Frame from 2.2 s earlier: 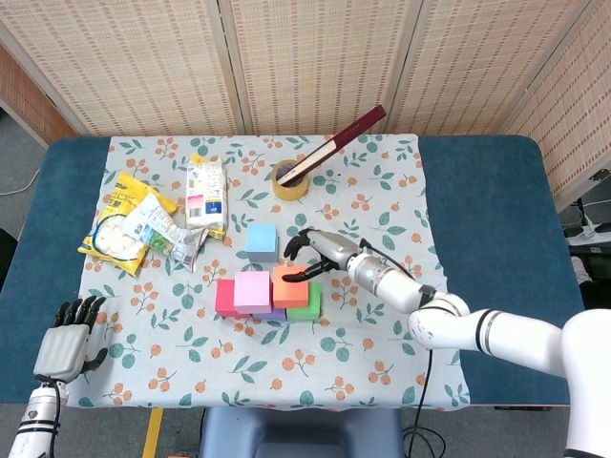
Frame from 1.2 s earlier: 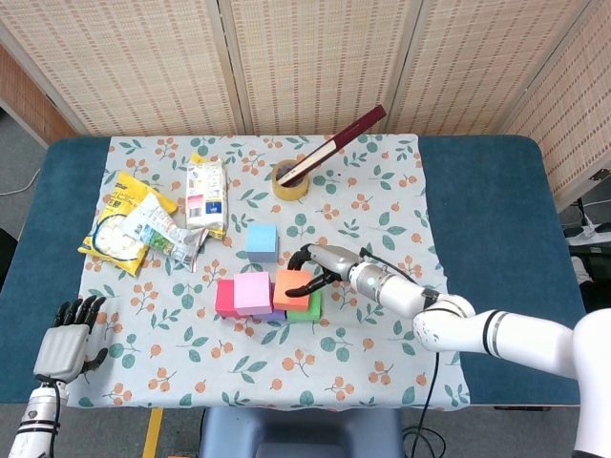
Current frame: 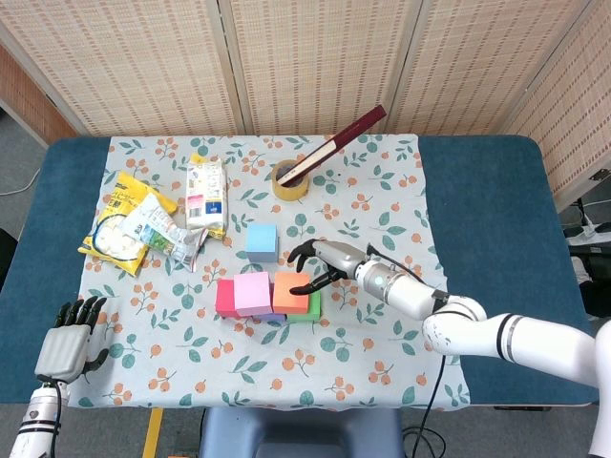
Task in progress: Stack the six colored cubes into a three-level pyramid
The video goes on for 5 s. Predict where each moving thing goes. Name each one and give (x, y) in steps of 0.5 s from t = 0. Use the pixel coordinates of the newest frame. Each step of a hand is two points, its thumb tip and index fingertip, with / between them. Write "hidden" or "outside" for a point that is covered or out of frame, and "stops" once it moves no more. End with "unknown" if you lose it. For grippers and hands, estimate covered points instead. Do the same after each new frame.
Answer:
left robot hand: (106, 349)/(105, 298) (106, 349)/(105, 298) (108, 350)/(107, 298) (107, 350)/(106, 298) (107, 350)/(106, 299) (104, 349)/(103, 297) (103, 348)/(101, 296) (97, 344)/(93, 293) (87, 339)/(79, 289) (81, 336)/(70, 287) (80, 336)/(69, 287)
right robot hand: (290, 291)/(288, 262) (330, 300)/(325, 258) (332, 318)/(324, 279) (324, 327)/(314, 289) (315, 326)/(305, 288) (334, 311)/(323, 270) (342, 281)/(323, 234) (330, 250)/(294, 200) (302, 247)/(262, 209) (280, 256)/(245, 228) (275, 260)/(240, 234)

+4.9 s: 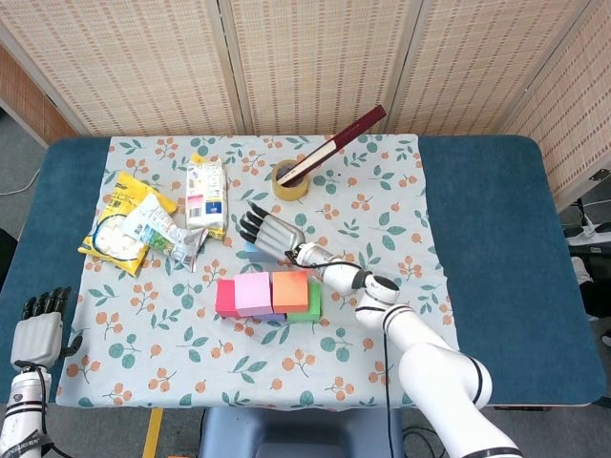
light blue cube: (262, 242) (262, 243) (264, 242) (268, 236) (261, 226) (273, 245) (291, 269) (288, 286) (281, 288) stops
left robot hand: (80, 336)/(70, 287) (80, 336)/(68, 287) (80, 336)/(68, 287) (81, 337)/(71, 288) (85, 338)/(75, 287) (89, 339)/(82, 289) (90, 340)/(84, 288) (88, 338)/(80, 287) stops
right robot hand: (275, 260)/(240, 234) (274, 260)/(240, 233) (274, 258)/(246, 233) (280, 250)/(249, 225) (275, 239)/(242, 212) (288, 257)/(252, 230) (303, 282)/(266, 259) (301, 300)/(260, 281) (295, 300)/(254, 283) (293, 300)/(241, 275) (296, 301)/(232, 271)

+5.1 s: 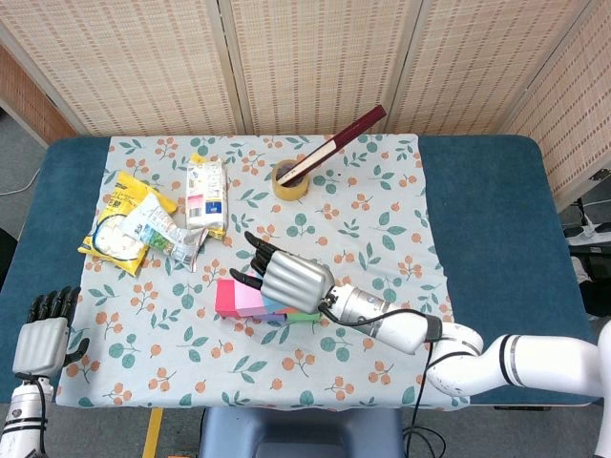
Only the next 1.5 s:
left robot hand: (87, 339)/(78, 287) (89, 340)/(83, 289) (94, 341)/(90, 289) (102, 347)/(100, 294)
right robot hand: (297, 301)/(230, 270) (302, 311)/(248, 284) (367, 316)/(327, 285) (455, 328)/(435, 285)

